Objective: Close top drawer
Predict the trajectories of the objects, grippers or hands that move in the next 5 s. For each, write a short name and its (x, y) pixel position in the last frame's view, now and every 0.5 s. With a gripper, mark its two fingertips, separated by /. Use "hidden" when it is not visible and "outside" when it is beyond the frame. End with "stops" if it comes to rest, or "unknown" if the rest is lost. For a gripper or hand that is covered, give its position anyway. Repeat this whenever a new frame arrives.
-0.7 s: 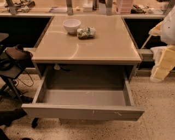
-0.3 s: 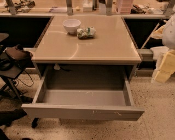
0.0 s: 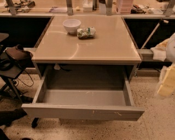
gray top drawer: (84, 94) (84, 94) (84, 94) (84, 94) (84, 94) (84, 94) (84, 94) (85, 92) (85, 89) (85, 86) (85, 81)
robot gripper: (155, 48)/(159, 97) (159, 73)/(165, 126) (160, 82)/(167, 135) (160, 87)/(167, 138) (156, 108)/(163, 139) (136, 118)/(141, 139) (122, 116)/(128, 139) (115, 110)/(120, 139) (115, 108)/(117, 139) (114, 105)/(114, 139) (110, 99)/(109, 135)

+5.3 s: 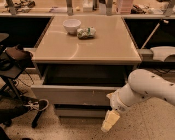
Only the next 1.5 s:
gray top drawer: (85, 77) (85, 75) (85, 72) (85, 69)
robot gripper: (107, 96)/(104, 130) (109, 92)/(104, 122) (108, 88)/(103, 117) (107, 86)/(102, 113)

